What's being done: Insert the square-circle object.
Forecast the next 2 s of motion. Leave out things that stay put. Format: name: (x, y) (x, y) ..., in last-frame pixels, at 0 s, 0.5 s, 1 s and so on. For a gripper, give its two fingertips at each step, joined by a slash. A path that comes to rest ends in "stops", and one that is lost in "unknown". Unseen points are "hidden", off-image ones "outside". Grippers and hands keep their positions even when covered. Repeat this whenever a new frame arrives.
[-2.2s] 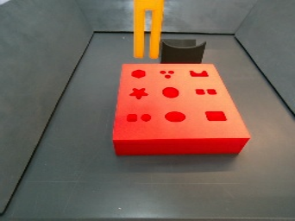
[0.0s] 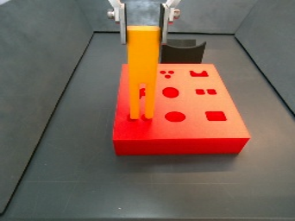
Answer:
orange square-circle peg: (143, 69) (140, 72) (139, 74) (139, 83) (138, 94)
robot gripper: (124, 43)/(163, 43) (122, 46)/(159, 47) (122, 49)/(159, 49) (122, 59)/(157, 61) (122, 72)/(155, 74)

